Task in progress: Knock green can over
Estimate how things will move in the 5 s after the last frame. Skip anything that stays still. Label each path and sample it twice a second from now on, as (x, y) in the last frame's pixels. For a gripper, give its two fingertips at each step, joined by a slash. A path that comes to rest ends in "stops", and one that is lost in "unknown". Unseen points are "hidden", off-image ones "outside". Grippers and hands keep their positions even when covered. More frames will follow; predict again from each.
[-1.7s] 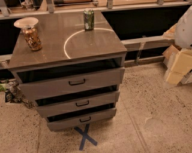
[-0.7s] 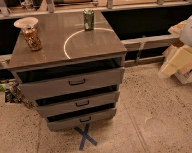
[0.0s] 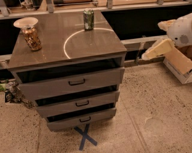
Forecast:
robot gripper: (144, 57)/(159, 25) (134, 41)/(151, 18) (129, 34)/(148, 14) (125, 30)/(146, 12) (111, 27)/(134, 13) (101, 26)/(123, 13) (93, 25)/(115, 11) (89, 22)/(109, 9) (86, 21)/(107, 8) (83, 20)/(104, 9) (80, 21)/(100, 10)

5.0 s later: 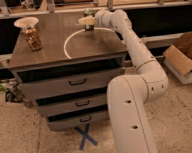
green can: (89, 19) (88, 18) (88, 17) (89, 15) (88, 17) (86, 21) (84, 27) (83, 28) (82, 30) (81, 32) (81, 34)
robot gripper: (80, 21)/(100, 10) (80, 20)/(96, 11) (81, 18)/(92, 12) (82, 16)/(90, 10) (81, 19)/(89, 12) (80, 25)/(86, 16) (79, 31)/(85, 21) (78, 34)/(83, 22) (78, 36)/(81, 24) (78, 38)/(79, 26) (78, 41)/(78, 29)

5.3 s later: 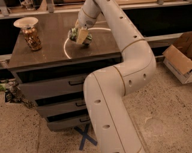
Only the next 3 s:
green can: (80, 36) (79, 36) (78, 35) (75, 41) stops
robot gripper: (78, 43)/(77, 30) (77, 43)/(76, 30) (76, 42)/(76, 29) (77, 46)/(74, 24) (79, 48)/(74, 21) (80, 45)/(78, 19) (83, 40)/(86, 15)

